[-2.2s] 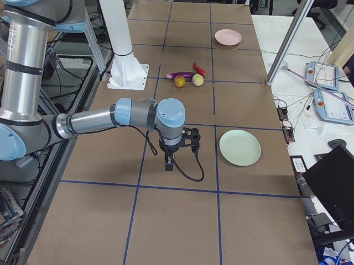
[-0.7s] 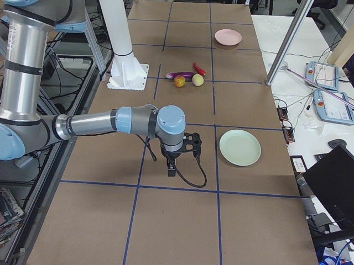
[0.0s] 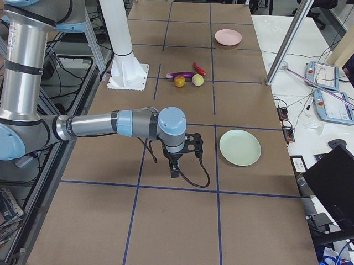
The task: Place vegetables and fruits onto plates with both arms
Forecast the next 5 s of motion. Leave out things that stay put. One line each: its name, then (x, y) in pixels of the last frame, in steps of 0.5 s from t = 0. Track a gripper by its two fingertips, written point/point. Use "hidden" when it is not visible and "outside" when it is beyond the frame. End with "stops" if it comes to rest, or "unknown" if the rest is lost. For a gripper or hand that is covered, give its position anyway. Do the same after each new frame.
pale yellow peach: (197, 80) (197, 80) (197, 80) (197, 80) (197, 80) (197, 80) (197, 80) (197, 80) (198, 79) (199, 79) (213, 101)
robot's right gripper: (173, 154)/(175, 173) (174, 153)/(176, 172) (182, 141)/(187, 158) (196, 107)/(200, 122) (198, 77)/(199, 89) (201, 69)/(199, 80) (198, 71)/(196, 81) (198, 72)/(197, 82) (197, 75)/(196, 84) (199, 74)/(198, 82) (213, 78)/(211, 87)

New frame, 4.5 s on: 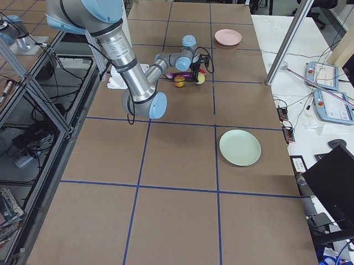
pale yellow peach: (199, 78) (213, 100) (227, 121) (239, 141) (236, 140) (233, 139) stops
red chili pepper: (200, 70) (200, 70) (200, 70) (200, 70) (200, 70) (200, 70) (201, 68) (206, 62) (212, 56) (217, 50) (221, 45)
robot's left gripper: outside outside (194, 5)/(191, 8) (191, 25)/(188, 30) (194, 48)/(190, 52) (197, 60)/(192, 65) (200, 68)/(195, 72) (201, 70)/(198, 72) (207, 64)/(206, 66) (220, 45)/(219, 47) (227, 33)/(227, 34)
robot's right gripper: (199, 74)/(198, 82) (212, 78)/(211, 87) (227, 104)/(227, 115) (237, 136)/(238, 148) (237, 145)/(237, 159) (230, 138)/(230, 153) (223, 135)/(223, 150) (219, 131)/(219, 146) (212, 114)/(210, 129) (197, 87)/(193, 100) (186, 70)/(181, 80)

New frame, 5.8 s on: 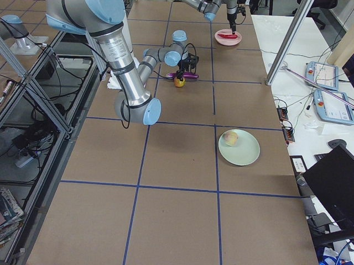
red-yellow pomegranate: (179, 81) (179, 81) (180, 81) (196, 89) (217, 101) (237, 113) (238, 125) (240, 138) (241, 148) stops
purple eggplant: (182, 76) (182, 76) (182, 76) (182, 76) (182, 76) (183, 75) (189, 66) (196, 57) (205, 48) (220, 37) (229, 32)
robot's left gripper: (230, 29)/(232, 35) (232, 28)/(234, 34) (228, 38)/(231, 43) (211, 55)/(213, 60) (196, 64)/(198, 69) (187, 71)/(188, 76) (185, 73)/(185, 77) (189, 64)/(189, 66) (207, 45)/(208, 47) (222, 32)/(224, 34) (231, 32)/(232, 34)
robot's right gripper: (187, 72)/(182, 81) (184, 75)/(178, 83) (182, 77)/(177, 85) (192, 76)/(188, 83) (217, 84)/(213, 92) (238, 109)/(235, 117) (251, 135)/(248, 143) (246, 141)/(243, 150) (244, 133)/(242, 145) (228, 103)/(227, 116) (197, 79)/(195, 91)

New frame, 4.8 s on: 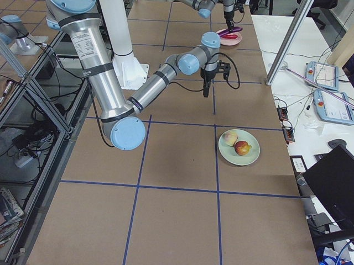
robot's left gripper: (228, 31)/(229, 33) (232, 33)/(233, 35) (232, 31)/(234, 36) (233, 28)/(235, 33) (218, 17)/(219, 20) (201, 9)/(201, 11) outside/(196, 1) outside outside outside outside
robot's right gripper: (207, 85)/(206, 97) (193, 78)/(190, 89) (191, 77)/(189, 88) (196, 75)/(193, 87) (204, 91)/(201, 105) (196, 120)/(195, 136) (188, 140)/(187, 157) (180, 150)/(180, 169) (176, 153)/(174, 172) (174, 155)/(173, 174) (173, 159)/(172, 178)

